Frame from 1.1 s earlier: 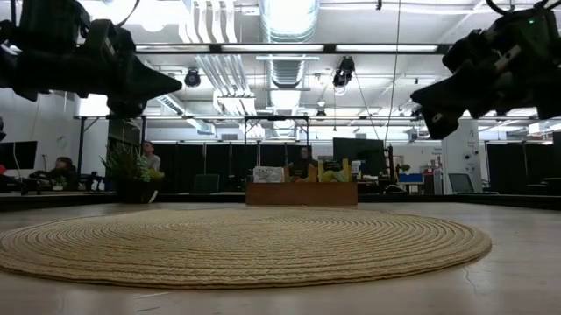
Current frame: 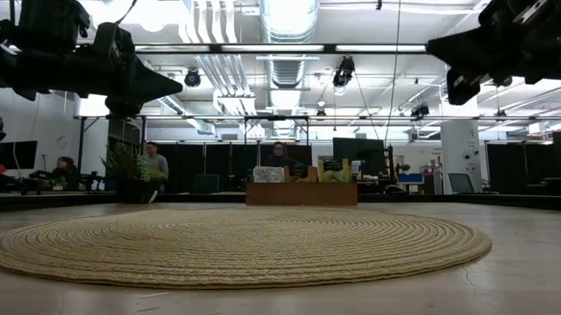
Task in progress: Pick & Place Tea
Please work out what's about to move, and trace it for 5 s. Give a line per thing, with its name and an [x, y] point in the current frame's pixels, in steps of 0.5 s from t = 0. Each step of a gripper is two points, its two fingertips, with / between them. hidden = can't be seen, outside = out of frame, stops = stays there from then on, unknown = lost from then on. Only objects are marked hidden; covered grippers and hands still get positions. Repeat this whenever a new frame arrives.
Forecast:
robot's left gripper: [180, 82]/[180, 82] [180, 82]/[180, 82] [180, 81]/[180, 81] [179, 76]/[179, 76] [173, 58]/[173, 58] [165, 60]/[165, 60] [144, 52]/[144, 52] [140, 52]/[140, 52] [144, 67]/[144, 67] [142, 89]/[142, 89] [142, 90]/[142, 90]
robot's right gripper: [425, 48]/[424, 48] [436, 42]/[436, 42] [443, 38]/[443, 38] [455, 59]/[455, 59] [458, 69]/[458, 69] [458, 69]/[458, 69] [458, 68]/[458, 69] [457, 68]/[457, 68] [457, 69]/[457, 69] [458, 69]/[458, 69] [457, 75]/[457, 75]

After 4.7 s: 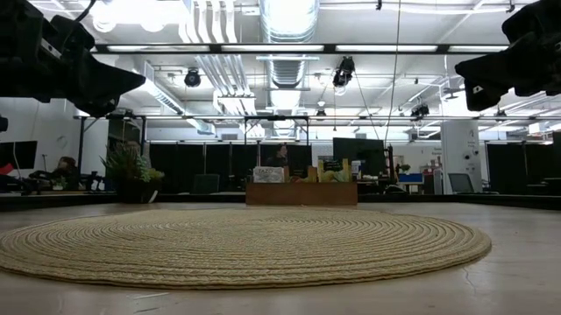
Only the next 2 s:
robot's right gripper: [458, 69]/[458, 69] [456, 81]/[456, 81] stops

